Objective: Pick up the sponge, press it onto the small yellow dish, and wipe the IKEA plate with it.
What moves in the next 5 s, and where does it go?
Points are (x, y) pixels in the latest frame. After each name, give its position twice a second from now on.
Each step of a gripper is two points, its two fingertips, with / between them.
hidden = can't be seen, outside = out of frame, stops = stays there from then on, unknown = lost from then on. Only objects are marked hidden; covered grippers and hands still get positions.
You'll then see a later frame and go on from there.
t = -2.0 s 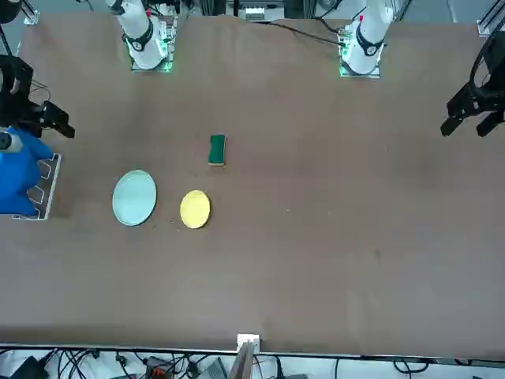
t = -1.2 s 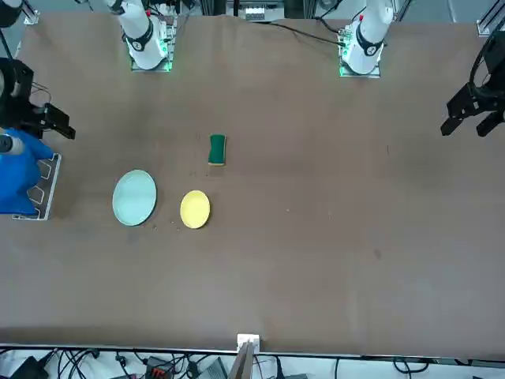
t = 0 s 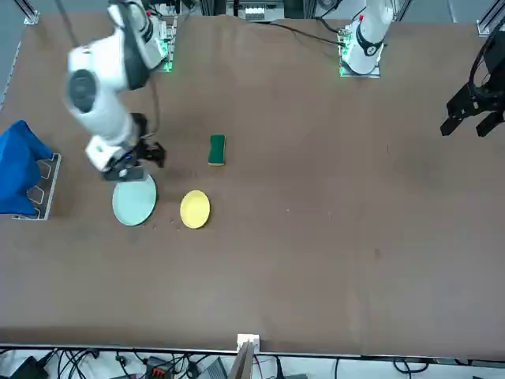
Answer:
green and yellow sponge: (217, 150) (217, 150) (217, 150) (217, 150) (217, 150) (216, 151) (215, 153) (212, 158) (202, 171) (194, 186) (195, 198)
left gripper: (162, 165)/(138, 165) (207, 151)/(187, 151) (226, 148)/(207, 147) (227, 148)/(210, 147) (225, 147)/(211, 147) (222, 147)/(213, 147) (220, 150)/(212, 150) (216, 154)/(208, 154) (206, 167)/(198, 167) (198, 182)/(190, 182) (199, 195)/(191, 196)

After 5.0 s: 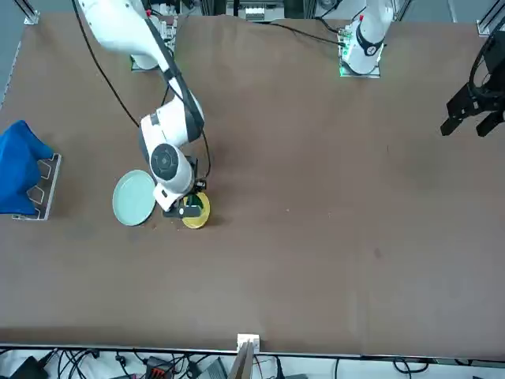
green and yellow sponge: (195, 198) (196, 205) (197, 209) (198, 212) (198, 214) (198, 214) (198, 214) (190, 213) (171, 209) (146, 205) (134, 195)
left gripper: (199, 195)/(191, 196) (200, 201)/(192, 202) (201, 206)/(193, 207) (202, 209)/(194, 210) (202, 210)/(194, 211) (202, 211)/(194, 212) (202, 211)/(194, 212) (193, 209)/(185, 211) (174, 204)/(166, 207) (148, 201)/(140, 204) (137, 190)/(129, 194)

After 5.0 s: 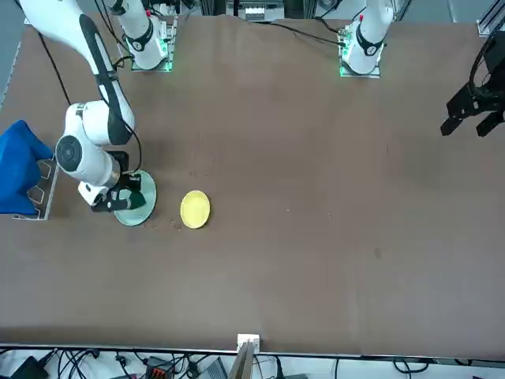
green and yellow sponge: (134, 195) (135, 190) (131, 188) (125, 191) (118, 199) (122, 212) (131, 217) (134, 210) (137, 202) (139, 195) (133, 191)
left gripper: (137, 190)/(129, 194) (137, 186)/(130, 189) (134, 183)/(127, 187) (127, 186)/(120, 190) (121, 194)/(114, 198) (124, 207)/(117, 211) (134, 212)/(127, 216) (137, 205)/(130, 208) (140, 197)/(133, 201) (142, 190)/(135, 194) (137, 186)/(129, 190)

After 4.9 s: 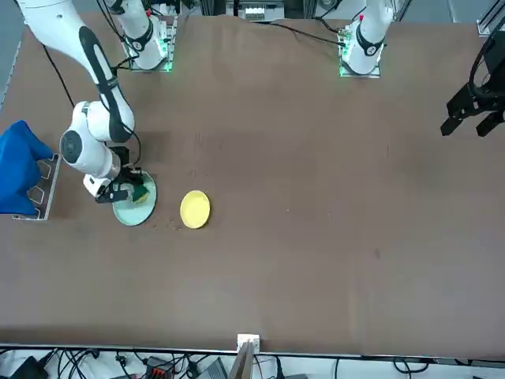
green and yellow sponge: (137, 190) (124, 193) (122, 202) (127, 212) (135, 214) (142, 206) (144, 197) (141, 192) (136, 198) (130, 203) (128, 205)
left gripper: (140, 186)/(133, 189) (127, 187)/(120, 191) (125, 197)/(118, 201) (132, 206)/(123, 209) (140, 208)/(131, 211) (147, 201)/(138, 203) (148, 191)/(139, 195) (145, 186)/(137, 190) (140, 191)/(131, 195) (134, 197)/(125, 201) (131, 198)/(122, 202)

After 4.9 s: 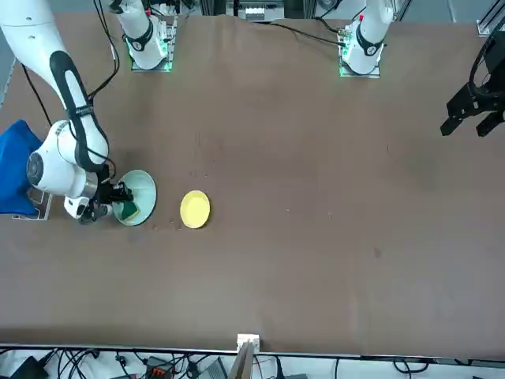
green and yellow sponge: (126, 207) (131, 199) (137, 190) (149, 180) (185, 162) (201, 154) (211, 149) stops
left gripper: (129, 201)/(121, 205) (135, 192)/(126, 196) (140, 184)/(132, 187) (153, 173)/(145, 176) (188, 157)/(180, 158) (205, 149)/(197, 150) (215, 144)/(207, 145) (217, 146)/(205, 147) (216, 150)/(198, 151) (205, 157)/(183, 158) (177, 166)/(153, 166)

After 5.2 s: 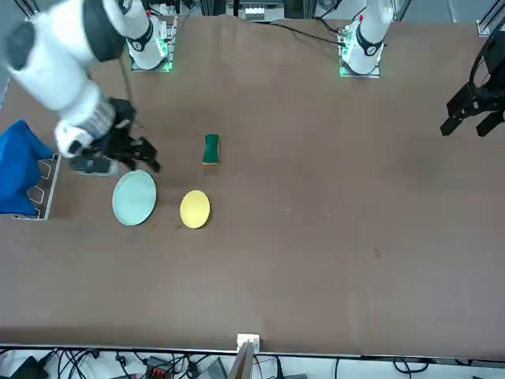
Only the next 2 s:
left gripper: (159, 170)/(133, 169) (107, 157)/(76, 157) (79, 147)/(44, 145) (84, 141)/(50, 141) (85, 140)/(51, 139)

